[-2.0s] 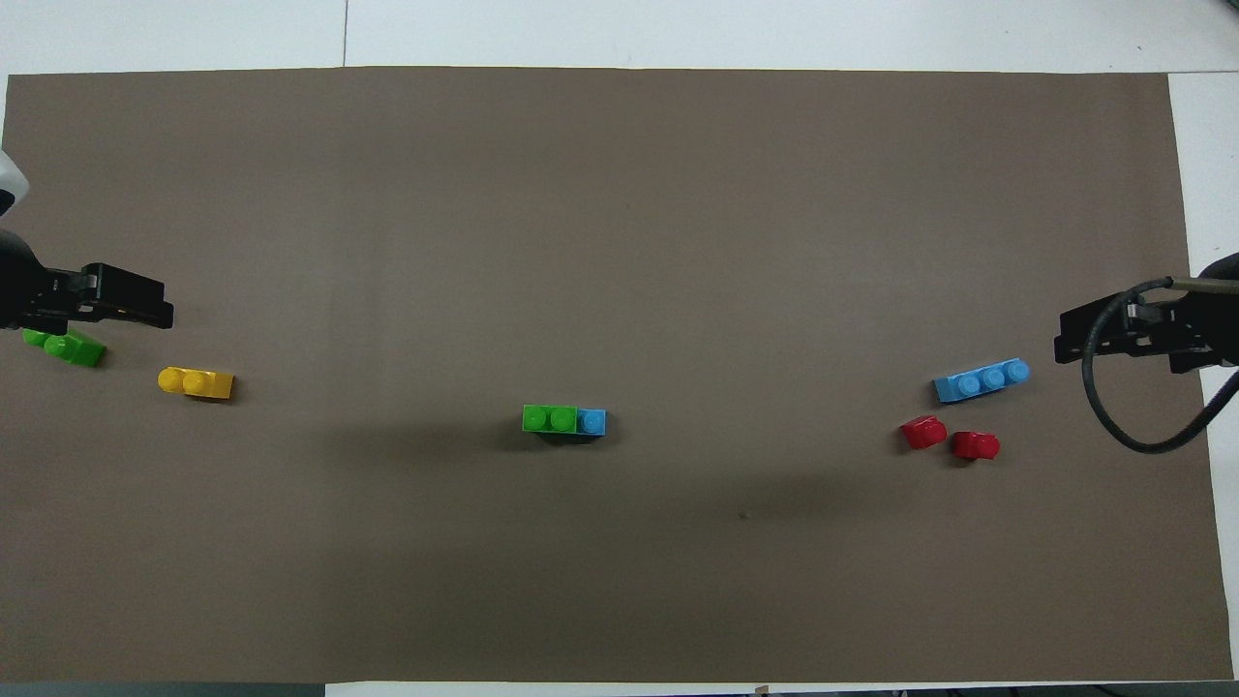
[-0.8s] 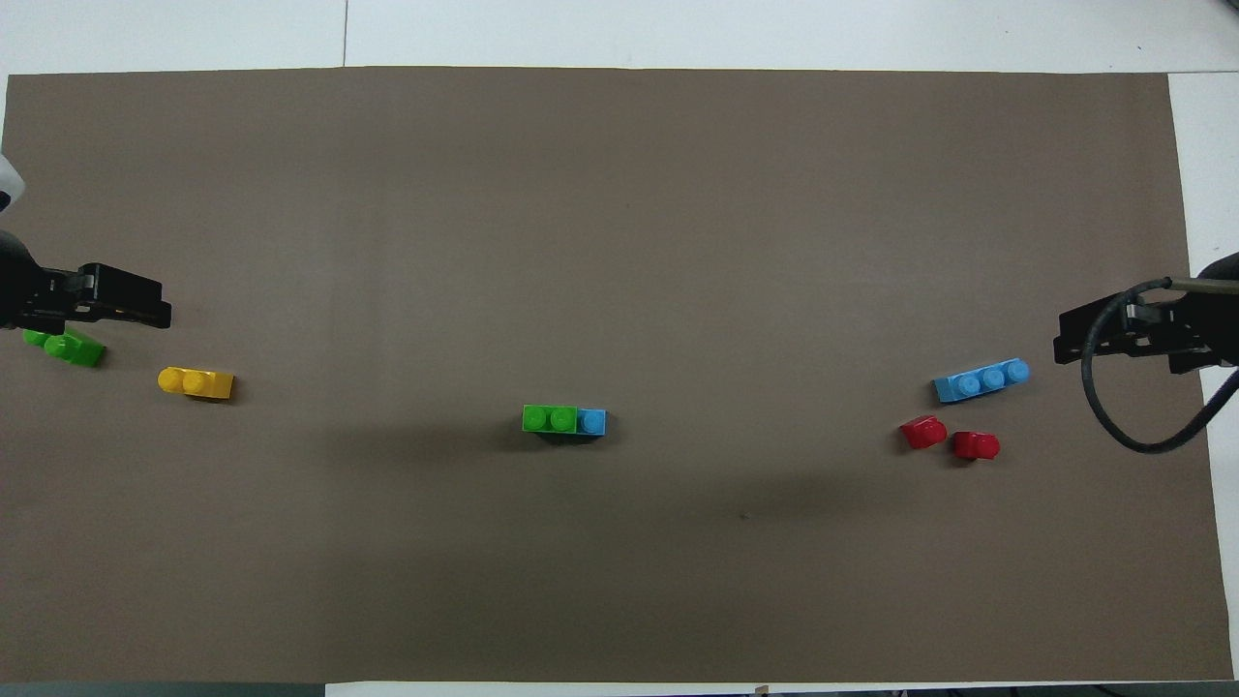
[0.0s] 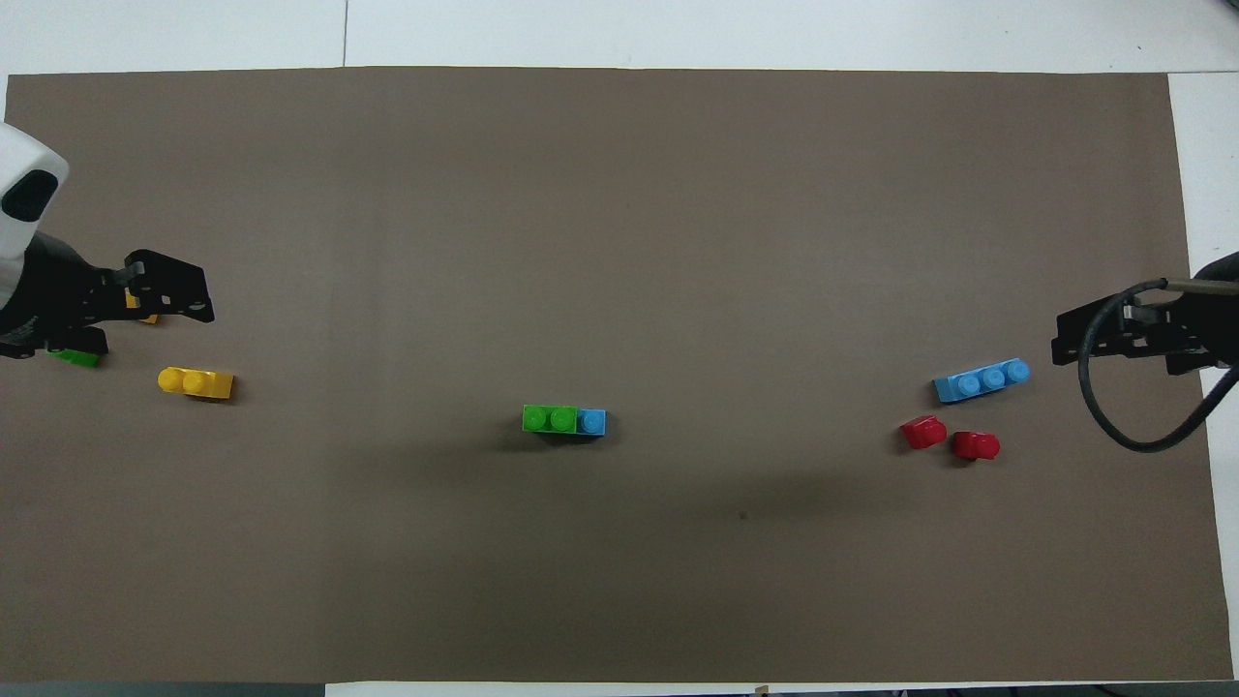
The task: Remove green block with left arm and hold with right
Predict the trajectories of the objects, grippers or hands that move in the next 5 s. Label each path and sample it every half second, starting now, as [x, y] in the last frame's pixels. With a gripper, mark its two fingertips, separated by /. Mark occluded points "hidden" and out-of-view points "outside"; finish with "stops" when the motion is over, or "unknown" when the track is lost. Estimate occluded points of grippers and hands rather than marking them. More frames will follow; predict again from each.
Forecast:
robot's left gripper: [199, 309]/[99, 339] [261, 302]/[182, 370] [350, 330]/[300, 417] [414, 371]/[395, 463] [481, 372]/[479, 457] [508, 365]/[514, 443] [517, 369]/[525, 443] [524, 383]/[531, 456] [531, 390]/[539, 462] stops
robot's right gripper: [1169, 361]/[1061, 352] [1164, 368]/[1057, 346] [973, 400]/[904, 326] [824, 429]/[787, 347] [739, 446]/[724, 361] [689, 453]/[684, 370] [655, 460]/[653, 381] [635, 458]/[638, 382] [625, 457]/[629, 385] [606, 462]/[612, 393] [597, 469]/[597, 400]

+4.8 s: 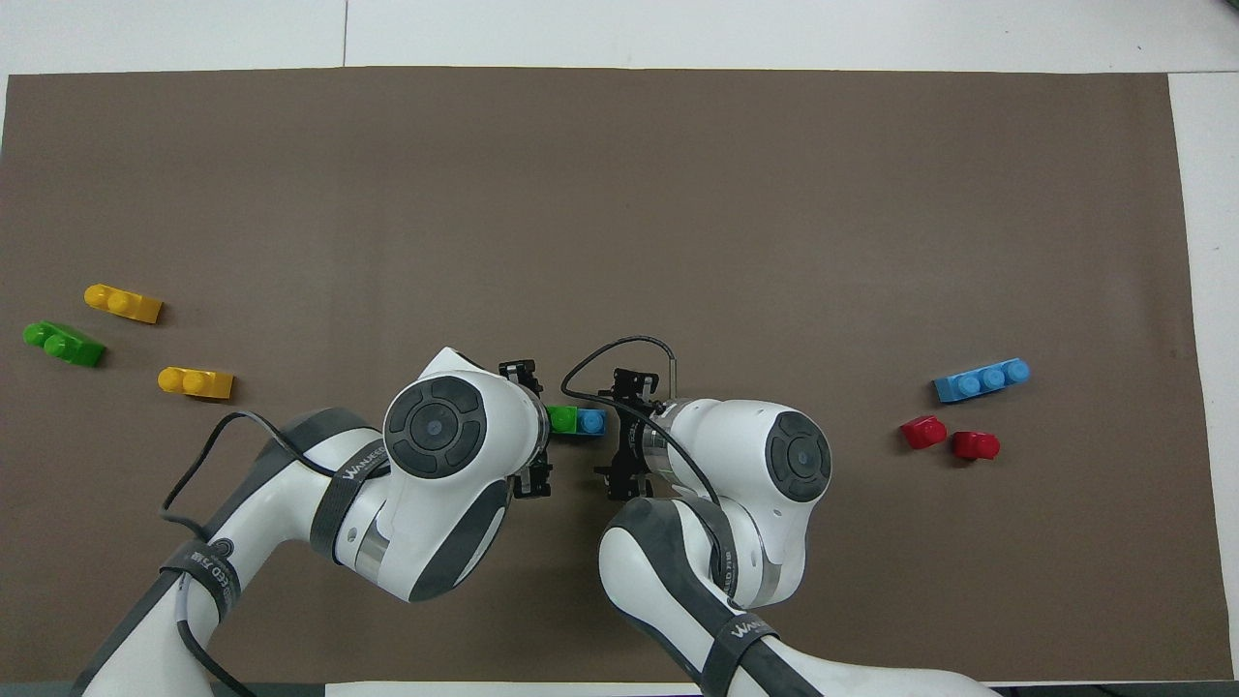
green block: [550, 418] [550, 421] [547, 433] [547, 439] [550, 433] [544, 427] [482, 408] [389, 384] [282, 370] [232, 344] [231, 325]
long blue block: [565, 422] [565, 423] [561, 433] [560, 438] [563, 433] [562, 428] [564, 431] [619, 397] [752, 354] [856, 330] [888, 326]
robot's left gripper: [531, 389]/[540, 460] [530, 390]/[539, 461] [530, 389]/[540, 460] [532, 391]/[540, 455] [539, 415]/[541, 441] [534, 413]/[537, 440] [471, 397]/[473, 426] [368, 363]/[365, 392] [246, 346]/[237, 373] [221, 322]/[210, 347] [231, 298]/[220, 321]
robot's right gripper: [600, 466]/[601, 397] [596, 469]/[596, 402] [591, 447]/[592, 420] [592, 446]/[592, 420] [596, 439]/[596, 414] [594, 438]/[593, 413] [593, 442]/[592, 416] [643, 409]/[641, 383] [812, 355]/[808, 328] [887, 339]/[881, 313] [914, 332]/[908, 307]

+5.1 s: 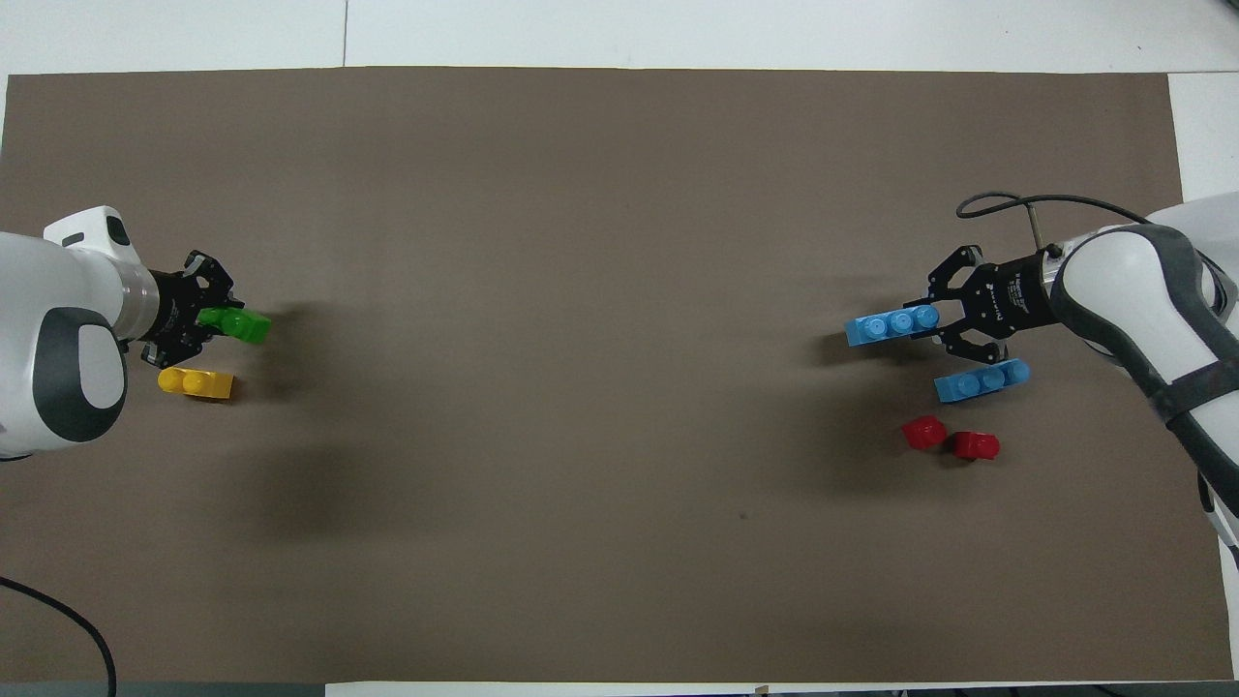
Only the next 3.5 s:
robot's left gripper: [231, 289]/[219, 312] [230, 283]/[217, 305] [234, 263]/[195, 319] [217, 254]/[169, 310] [191, 267]/[114, 306] [139, 319]/[39, 335] [166, 339]/[61, 345] [169, 335]/[69, 348]
robot's right gripper: [920, 332]/[914, 308] [929, 340]/[921, 316] [927, 338]/[920, 314] [922, 341]/[914, 316] [939, 351]/[918, 285] [984, 334]/[950, 265] [1065, 321]/[994, 274] [1156, 342]/[1060, 327]

